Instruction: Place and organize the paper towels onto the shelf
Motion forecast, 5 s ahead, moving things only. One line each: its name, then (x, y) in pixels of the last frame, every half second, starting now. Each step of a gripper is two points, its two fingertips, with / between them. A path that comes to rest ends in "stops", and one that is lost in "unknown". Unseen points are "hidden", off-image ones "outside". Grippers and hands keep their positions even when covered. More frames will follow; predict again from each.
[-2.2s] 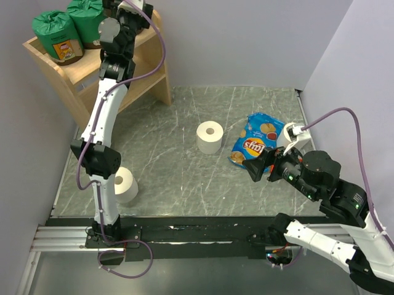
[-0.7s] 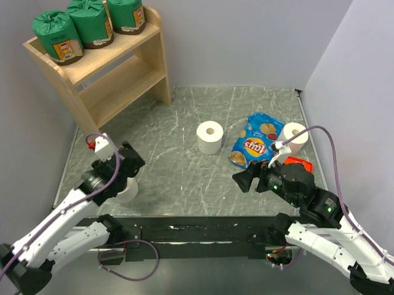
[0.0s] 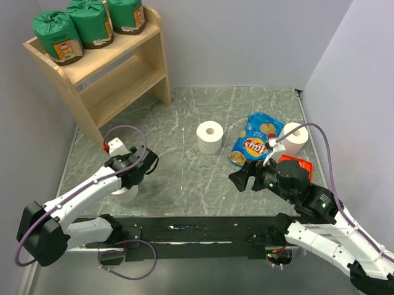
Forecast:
white paper towel roll: (121, 185) (124, 186) (149, 178) (147, 153) (141, 124) (131, 107) (119, 96) (109, 97) (105, 100) (95, 100) (95, 100)
robot's left gripper: (121, 179)/(138, 167) (123, 179)/(134, 172) (151, 172)/(160, 173) (165, 158)/(173, 162) (150, 125)/(159, 130) (132, 107)/(141, 112) (130, 96)/(139, 101) (117, 95)/(126, 100) (113, 95)/(123, 100) (103, 89)/(120, 98) (113, 94)/(124, 100)
robot's right gripper: (230, 175)/(248, 170) (233, 175)/(251, 170) (235, 176)/(252, 171) (232, 182)/(249, 177) (227, 184)/(245, 180) (229, 184)/(247, 179) (233, 181)/(252, 177) (235, 182)/(253, 177) (237, 182)/(256, 178) (241, 183)/(260, 179) (242, 183)/(261, 179)

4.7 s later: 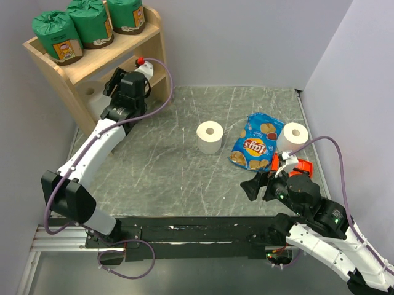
white paper towel roll: (209, 137) (209, 137) (209, 137) (209, 137) (209, 137) (209, 137) (209, 137) (209, 137) (198, 145) (183, 158) (179, 162)
robot's left gripper: (107, 85)/(122, 92) (108, 98)/(119, 104) (104, 99)/(115, 103) (118, 98)/(139, 103) (138, 137)/(158, 141) (143, 141)/(162, 147) (143, 144)/(163, 149) (141, 144)/(162, 149) (140, 143)/(160, 148) (140, 143)/(160, 148) (154, 146)/(172, 154)
robot's right gripper: (242, 183)/(260, 179) (243, 183)/(261, 179) (241, 184)/(259, 179) (231, 177)/(250, 174) (219, 145)/(239, 148) (213, 132)/(231, 136) (212, 132)/(229, 136) (211, 131)/(228, 136) (207, 136)/(218, 138) (180, 156)/(193, 155) (189, 154)/(208, 152)

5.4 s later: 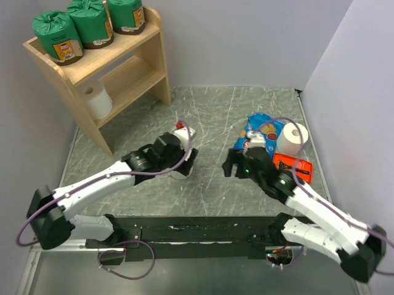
white paper towel roll: (179, 162) (179, 162) (179, 162) (177, 154) (161, 120) (140, 89) (130, 85) (124, 83) (118, 82) stops
robot's left gripper: (175, 153)/(192, 164) (182, 158)/(198, 168) (181, 157)/(196, 167) (183, 159)/(191, 165) (171, 119)/(179, 125) (144, 87)/(153, 92) (137, 84)/(145, 90) (128, 79)/(138, 87) (130, 77)/(146, 87) (157, 112)/(178, 123) (166, 136)/(185, 147)
robot's right gripper: (223, 165)/(242, 164) (236, 167)/(254, 167) (236, 169)/(254, 168) (236, 170)/(254, 169) (232, 171)/(250, 169) (230, 168)/(248, 166) (231, 166)/(249, 164) (230, 167)/(248, 164) (229, 165)/(248, 163) (235, 161)/(256, 158) (250, 135)/(273, 135)

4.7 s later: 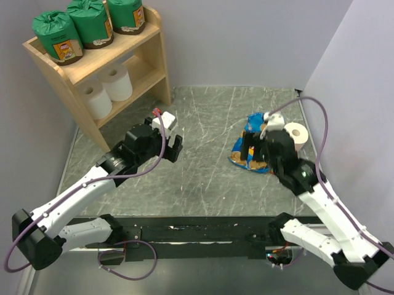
white paper towel roll: (292, 138) (292, 138) (292, 138) (292, 138) (291, 137) (286, 129) (262, 125) (212, 134) (190, 143) stops
robot's left gripper: (164, 134)/(182, 146) (165, 136)/(184, 147) (165, 137)/(184, 148) (165, 136)/(184, 148) (164, 135)/(183, 147) (158, 133)/(179, 143) (133, 126)/(157, 130) (129, 126)/(154, 129) (128, 126)/(153, 129) (139, 128)/(163, 134) (166, 126)/(186, 136)
robot's right gripper: (241, 147)/(264, 145) (270, 128)/(290, 132) (284, 124)/(300, 130) (283, 124)/(298, 129) (282, 130)/(295, 134) (286, 131)/(295, 133) (247, 114)/(256, 113) (199, 135)/(207, 131) (182, 141)/(192, 135) (201, 146)/(215, 139) (221, 169)/(241, 161)

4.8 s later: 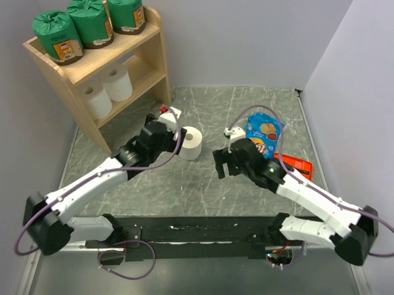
white paper towel roll: (190, 143) (190, 143) (190, 143) (190, 143) (190, 143) (177, 114) (161, 85) (147, 71) (141, 69) (138, 67) (138, 67)
robot's left gripper: (159, 129)/(180, 139) (182, 125)/(200, 136) (190, 135)/(205, 145) (192, 139)/(206, 148) (193, 140)/(201, 146) (188, 122)/(195, 129) (167, 83)/(175, 91) (155, 70)/(162, 77) (149, 63)/(159, 72) (159, 60)/(174, 73) (157, 103)/(180, 116)
robot's right gripper: (217, 167)/(237, 159) (226, 167)/(247, 160) (230, 169)/(251, 162) (233, 170)/(254, 163) (234, 170)/(255, 163) (234, 170)/(255, 164) (231, 170)/(252, 163) (228, 168)/(249, 161) (228, 167)/(249, 160) (228, 167)/(249, 160) (226, 168)/(246, 163)

